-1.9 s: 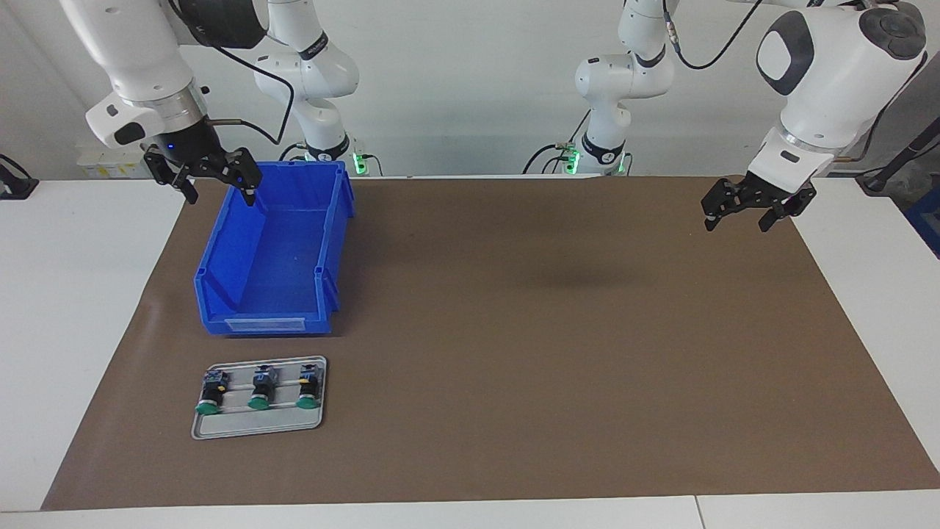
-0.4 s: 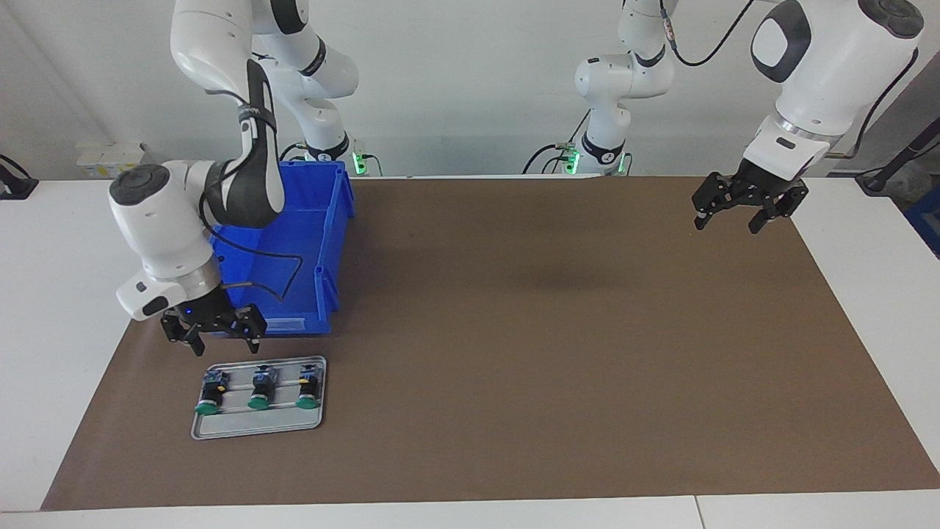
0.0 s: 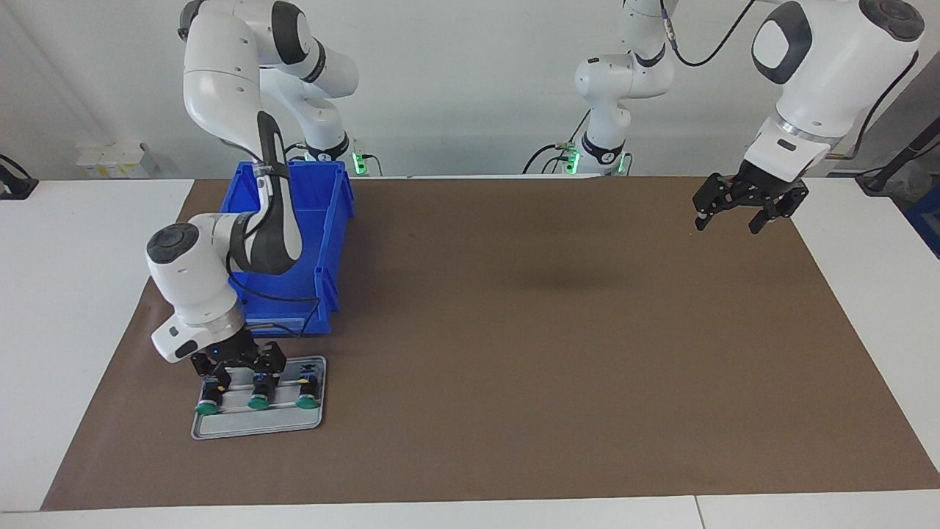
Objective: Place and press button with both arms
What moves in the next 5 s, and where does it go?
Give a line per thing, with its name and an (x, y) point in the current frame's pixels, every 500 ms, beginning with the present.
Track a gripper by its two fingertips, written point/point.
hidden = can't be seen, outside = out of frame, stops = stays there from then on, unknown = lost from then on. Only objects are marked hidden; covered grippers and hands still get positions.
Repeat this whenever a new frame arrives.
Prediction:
green push button: (261, 388) (261, 388) (256, 385) (250, 377) (360, 336) (464, 307) (533, 311) (533, 306) stops
robot's left gripper: (703, 225)/(754, 227) (705, 225)/(756, 227) (705, 224)/(755, 227) (703, 224)/(753, 227) (700, 225)/(752, 230) (702, 229)/(755, 236) (704, 231)/(757, 238) (703, 232)/(756, 241) (698, 237)/(751, 248) (697, 234)/(751, 248) (687, 240)/(739, 260)
robot's right gripper: (227, 384)/(273, 382) (243, 390)/(279, 388) (251, 387)/(267, 387) (256, 370)/(268, 377) (363, 330)/(369, 343) (470, 304)/(473, 316) (537, 310)/(541, 321) (536, 304)/(538, 315) (533, 298)/(537, 310) (528, 288)/(539, 316) (465, 295)/(489, 322)

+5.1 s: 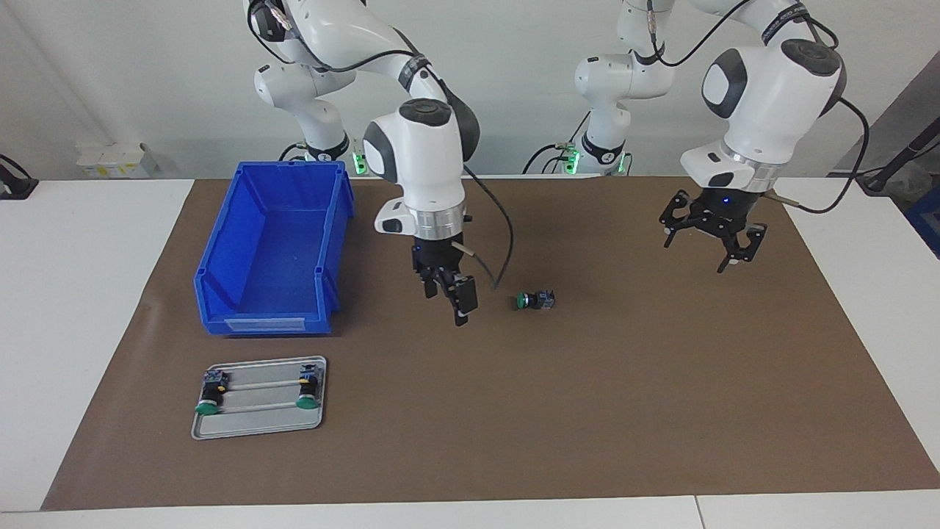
robot's left gripper: (672, 245)/(721, 267) (612, 256)/(649, 284) (576, 268)/(604, 297) (561, 274)/(583, 304) (548, 285)/(567, 315) (531, 288)/(548, 318) (520, 277)/(534, 309) (522, 277)/(536, 310) (523, 281)/(537, 313) (523, 288)/(536, 317) (524, 294)/(533, 315)
robot's right gripper: (433, 298)/(461, 323) (301, 303)/(346, 319) (220, 245)/(272, 255) (194, 212)/(247, 217) (204, 213)/(258, 214) (206, 202)/(261, 204) (205, 201)/(261, 203) (208, 185)/(263, 186) stops

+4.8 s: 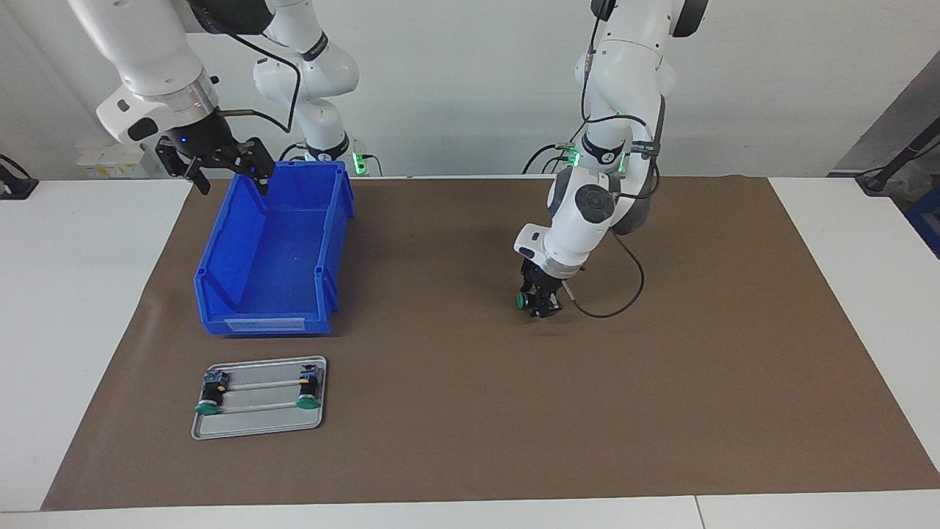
green push button: (536, 300) (535, 302) (533, 304) (528, 307) (524, 310) (526, 314) (546, 305) (567, 294) (588, 284) (569, 289) (555, 298)
robot's left gripper: (524, 292)/(534, 315) (526, 300)/(531, 312) (526, 300)/(531, 312) (522, 305)/(528, 317) (514, 307)/(520, 319) (516, 311)/(523, 323) (531, 306)/(537, 319) (549, 294)/(555, 307) (580, 281)/(585, 294) (560, 285)/(565, 299) (546, 296)/(551, 309)

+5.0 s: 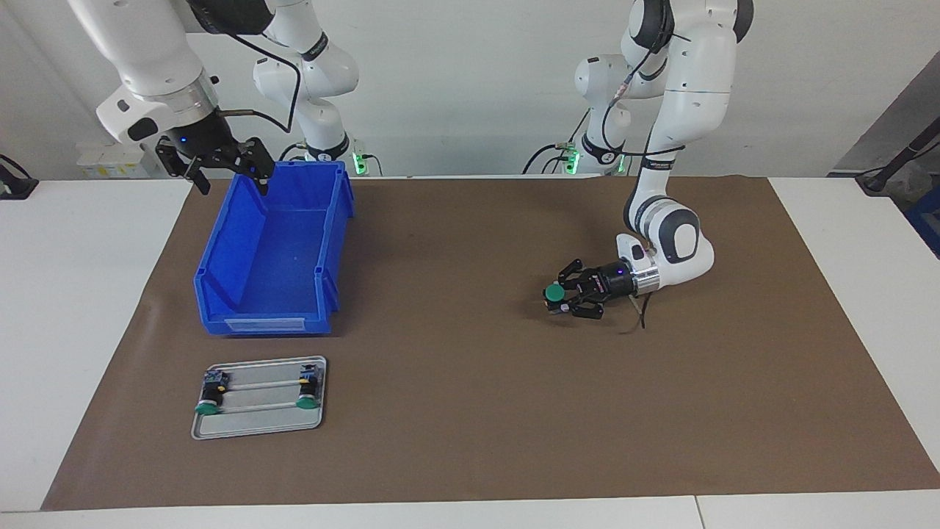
robot's left gripper: (546, 296)/(551, 309) (541, 295)/(546, 308) (539, 296)/(544, 309) (538, 295)/(543, 307) (538, 295)/(543, 307) (538, 295)/(543, 307) (538, 295)/(543, 307) (538, 288)/(548, 312) (542, 283)/(557, 316) (543, 282)/(558, 316) (577, 278)/(594, 312)

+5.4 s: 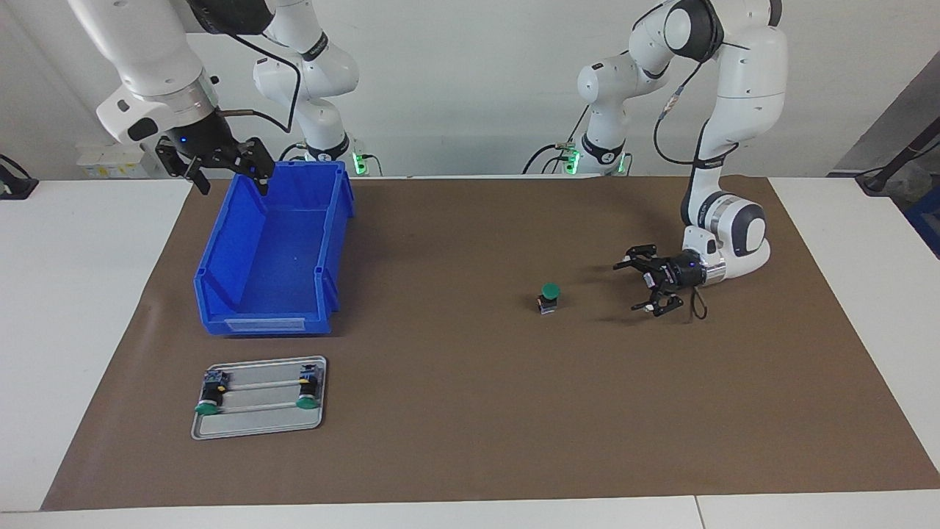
robot's left gripper: (616, 270)/(633, 307) (653, 248)/(668, 294) (662, 229)/(685, 278) (586, 222)/(628, 254) (547, 241)/(593, 251) (555, 265)/(572, 266) (556, 276)/(557, 276) (548, 283)/(548, 283) stops

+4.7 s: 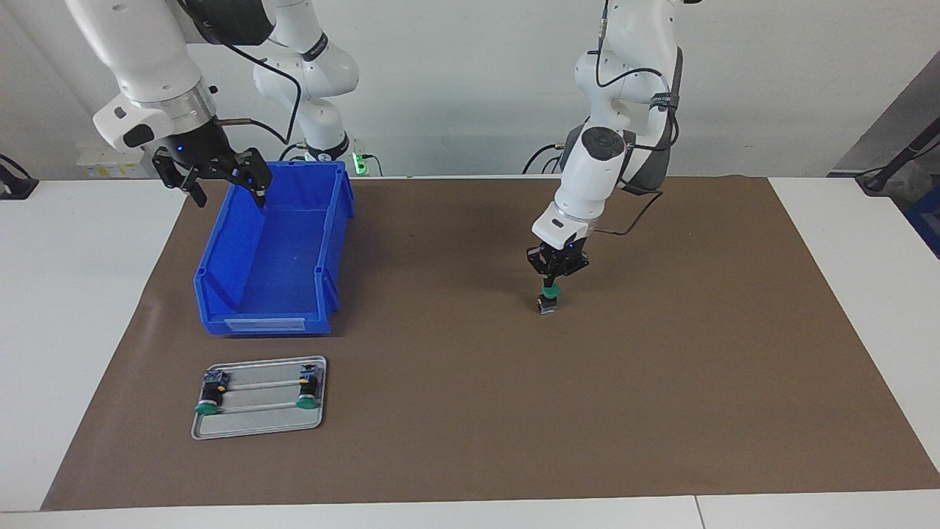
robot's left gripper: (547, 284)/(547, 284) (546, 286)/(547, 286) (546, 286)/(547, 286) (551, 278)/(555, 278) (635, 265)/(640, 265) (719, 245)/(723, 245) (727, 221)/(738, 221) (721, 239)/(735, 240) (714, 253)/(726, 255) stops
robot's right gripper: (205, 203)/(260, 203) (204, 203)/(258, 204) (204, 203)/(258, 204) (206, 203)/(260, 204) (248, 217)/(302, 216) (409, 272)/(457, 271) (508, 282)/(553, 274) (540, 298)/(579, 287) (539, 300)/(573, 290) (544, 300)/(563, 294) (543, 304)/(559, 299)

